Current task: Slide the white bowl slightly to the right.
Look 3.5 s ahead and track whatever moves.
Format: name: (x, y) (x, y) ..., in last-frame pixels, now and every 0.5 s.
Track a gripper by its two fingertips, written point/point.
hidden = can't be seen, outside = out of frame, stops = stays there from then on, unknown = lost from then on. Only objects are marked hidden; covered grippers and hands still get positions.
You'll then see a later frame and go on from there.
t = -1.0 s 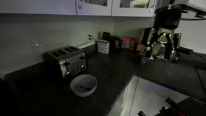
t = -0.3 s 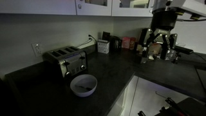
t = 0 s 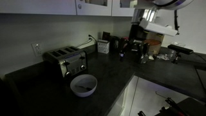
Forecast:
white bowl: (84, 85) (84, 85) (84, 85) (84, 85) (92, 77) (105, 71) (110, 72) (111, 72)
dark fork: (84, 88) (84, 88) (84, 88) (85, 87) (92, 79) (104, 73) (109, 74) (109, 74)
gripper: (136, 63)/(121, 61) (113, 74)/(100, 73) (103, 82)/(91, 81) (97, 87)/(93, 86) (101, 79)/(100, 79) (115, 73)/(115, 73) (121, 76)/(118, 75) (128, 73)/(118, 73)

